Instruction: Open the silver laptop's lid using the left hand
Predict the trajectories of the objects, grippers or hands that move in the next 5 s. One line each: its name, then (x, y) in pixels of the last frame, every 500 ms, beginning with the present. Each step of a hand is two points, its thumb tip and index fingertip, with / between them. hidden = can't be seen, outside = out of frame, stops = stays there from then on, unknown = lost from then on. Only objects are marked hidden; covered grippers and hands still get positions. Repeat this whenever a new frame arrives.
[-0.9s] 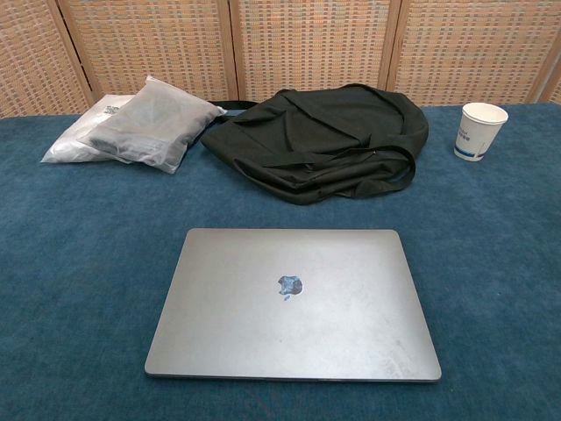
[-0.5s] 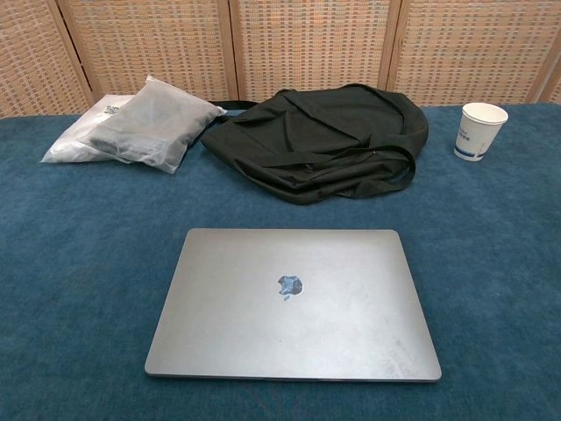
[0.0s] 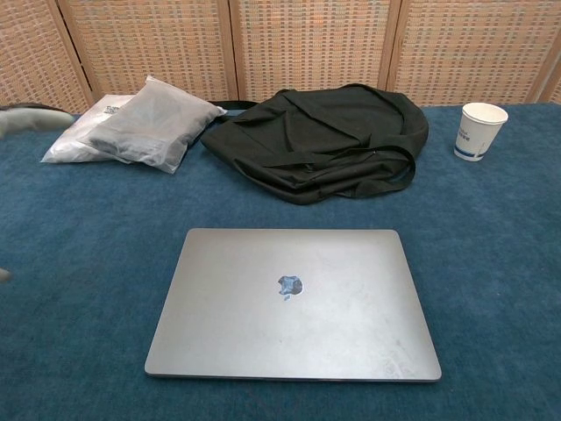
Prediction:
silver laptop: (293, 305) (293, 305) (293, 305) (294, 304) (301, 293) (302, 268) (300, 239) (294, 231) (291, 229) (287, 228) (285, 223)
left robot hand: (8, 275)/(71, 120) (181, 352)/(273, 225) (266, 389)/(365, 283) (288, 384)/(378, 290) (302, 358)/(376, 277) (299, 301)/(360, 225) (298, 239)/(346, 167) (287, 199)/(327, 130) (280, 180)/(318, 112) (272, 175)/(307, 109) (261, 166)/(295, 101)
right robot hand: outside outside outside outside outside outside outside (543, 246)/(478, 252) (480, 244)/(419, 258) (436, 267)/(384, 282) (418, 285)/(371, 300)

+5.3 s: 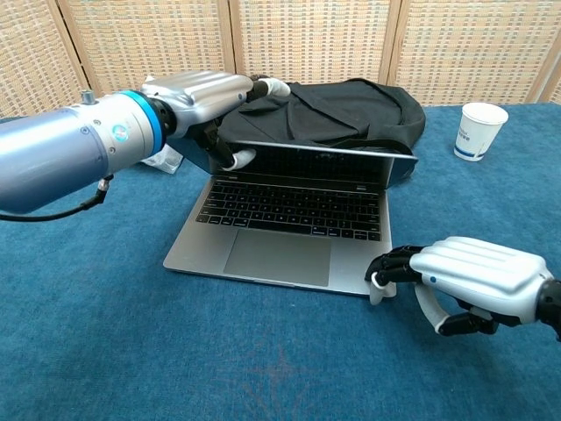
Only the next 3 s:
silver laptop: (286, 217) (288, 189) (290, 177) stops
left robot hand: (253, 153)/(288, 90) (245, 114)/(272, 57) (239, 81)/(259, 25) (224, 66)/(237, 15) (217, 71)/(228, 22) outside outside
right robot hand: (421, 287)/(375, 302) (421, 288)/(376, 303) (425, 288)/(379, 306) (429, 286)/(383, 305) (431, 286)/(386, 304) (473, 208)/(413, 223) outside

